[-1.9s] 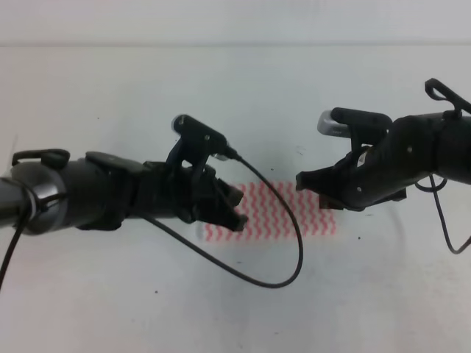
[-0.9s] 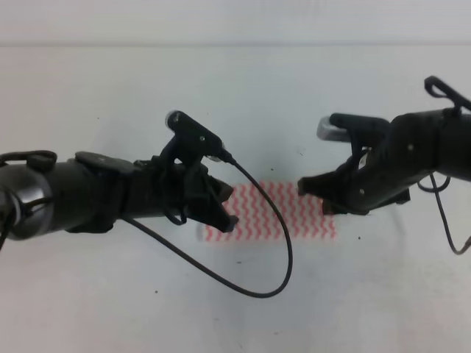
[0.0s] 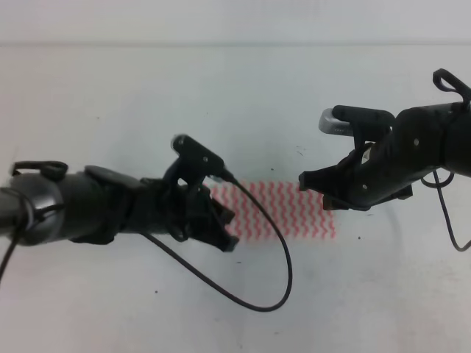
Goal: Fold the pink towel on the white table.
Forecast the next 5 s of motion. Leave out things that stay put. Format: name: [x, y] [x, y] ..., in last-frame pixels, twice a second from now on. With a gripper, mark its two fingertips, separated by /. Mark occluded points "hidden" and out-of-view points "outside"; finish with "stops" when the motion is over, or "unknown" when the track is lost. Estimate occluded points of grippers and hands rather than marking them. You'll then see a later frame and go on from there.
robot's left gripper: [232, 216]/[232, 216] [227, 233]/[227, 233] [228, 229]/[228, 229] [250, 224]/[250, 224] [252, 213]/[252, 213] [237, 186]/[237, 186] [226, 194]/[226, 194] [226, 210]/[227, 210] stops
robot's right gripper: [326, 206]/[326, 206] [325, 205]/[325, 205] [325, 203]/[325, 203] [324, 199]/[324, 199] [324, 200]/[324, 200] [323, 198]/[340, 200] [312, 197]/[349, 203] [310, 201]/[347, 206] [310, 205]/[346, 210] [310, 202]/[340, 207] [309, 207]/[324, 210]

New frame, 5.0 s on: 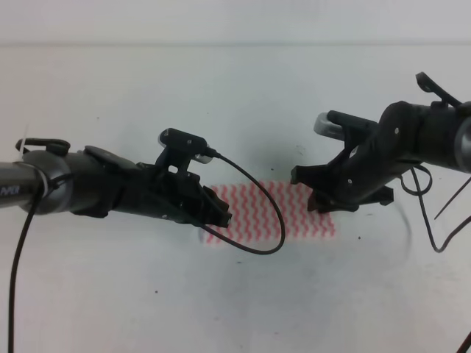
robot's left gripper: [225, 210]/[226, 210] [225, 211]/[226, 211] [225, 211]/[226, 211] [226, 212]/[226, 212] [226, 211]/[226, 211] [226, 212]/[227, 212] [227, 212]/[227, 212] [227, 212]/[227, 212] [228, 213]/[228, 213] [228, 212]/[228, 212] [226, 195]/[227, 195]
robot's right gripper: [309, 207]/[324, 210] [309, 202]/[328, 205] [304, 201]/[341, 204] [303, 202]/[337, 206] [305, 207]/[334, 210] [305, 211]/[333, 214] [308, 217]/[332, 220] [318, 223]/[324, 224] [318, 206]/[318, 206] [302, 193]/[302, 193] [297, 191]/[298, 191]

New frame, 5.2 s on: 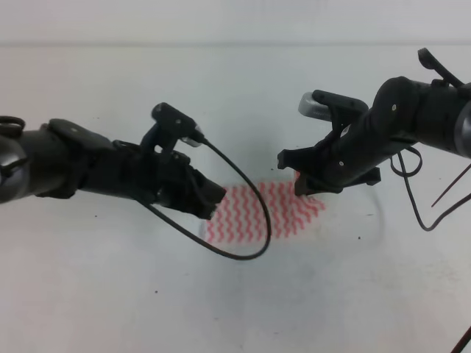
pink zigzag towel: [261, 210] [261, 210] [257, 210] [252, 211] [248, 211] [244, 212] [243, 212] stops
robot's left gripper: [221, 195]/[221, 196] [218, 218]/[218, 218] [217, 226]/[218, 227] [217, 226]/[218, 226] [218, 226]/[218, 226] [217, 226]/[218, 226] [218, 226]/[218, 226] [218, 225]/[218, 225] [218, 224]/[218, 224] [216, 218]/[216, 218] [211, 232]/[211, 233]
robot's right gripper: [297, 191]/[298, 191] [297, 191]/[298, 191] [291, 193]/[291, 193] [269, 187]/[270, 187] [260, 188]/[261, 188] [255, 192]/[255, 192] [251, 194]/[251, 194] [246, 196]/[246, 196] [243, 190]/[243, 190] [241, 196]/[241, 196] [241, 196]/[241, 196]

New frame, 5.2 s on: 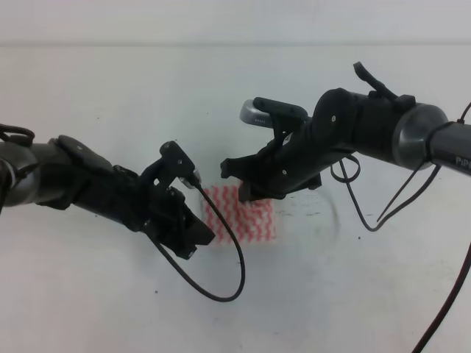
robot's left gripper: [210, 235]/[210, 235] [215, 218]/[216, 219] [216, 226]/[216, 226] [217, 228]/[217, 228] [217, 228]/[217, 228] [217, 228]/[218, 228] [219, 228]/[219, 229] [220, 229]/[220, 229] [219, 228]/[220, 229] [219, 222]/[219, 222] [210, 194]/[210, 194]
robot's right gripper: [241, 196]/[241, 197] [241, 197]/[242, 197] [240, 197]/[240, 197] [233, 193]/[233, 193] [231, 198]/[231, 198] [229, 199]/[230, 199] [229, 198]/[229, 198] [224, 197]/[232, 198] [215, 196]/[240, 200] [231, 205]/[244, 206] [230, 216]/[235, 216]

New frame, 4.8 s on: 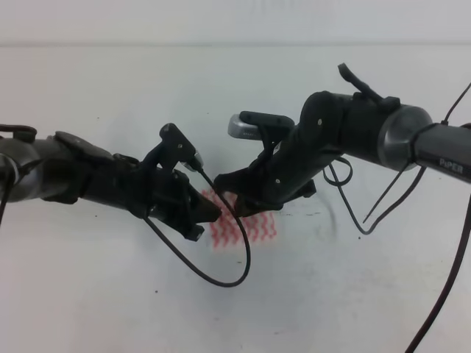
robot's left gripper: [216, 209]/[216, 209] [200, 175]/[200, 176] [197, 175]/[197, 175] [191, 163]/[192, 163] [223, 198]/[223, 198] [225, 232]/[225, 232] [224, 203]/[224, 203] [216, 194]/[216, 194] [212, 189]/[212, 189] [221, 173]/[221, 173] [228, 193]/[228, 193]
robot's right gripper: [232, 213]/[239, 213] [228, 221]/[233, 221] [226, 235]/[231, 235] [235, 234]/[237, 234] [277, 188]/[277, 188] [282, 176]/[282, 176] [281, 175]/[281, 175] [280, 172]/[280, 172] [280, 170]/[280, 170] [279, 165]/[279, 165] [279, 162]/[279, 162]

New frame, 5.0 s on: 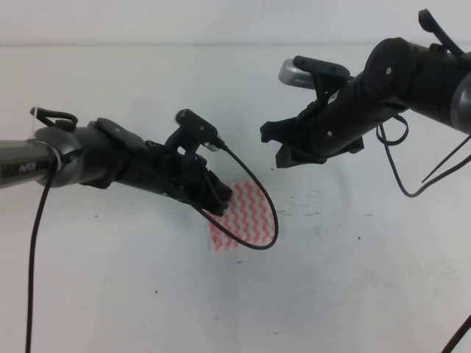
robot's left gripper: [228, 193]/[228, 193] [249, 189]/[249, 189] [264, 198]/[265, 198] [274, 189]/[274, 189] [264, 179]/[264, 179] [216, 133]/[216, 133] [113, 143]/[113, 143] [14, 218]/[15, 219] outside outside outside
robot's right gripper: [279, 163]/[279, 163] [286, 158]/[286, 158] [287, 158]/[287, 158] [289, 157]/[289, 157] [297, 149]/[297, 149] [348, 100]/[348, 100] [443, 140]/[443, 140] outside outside outside outside

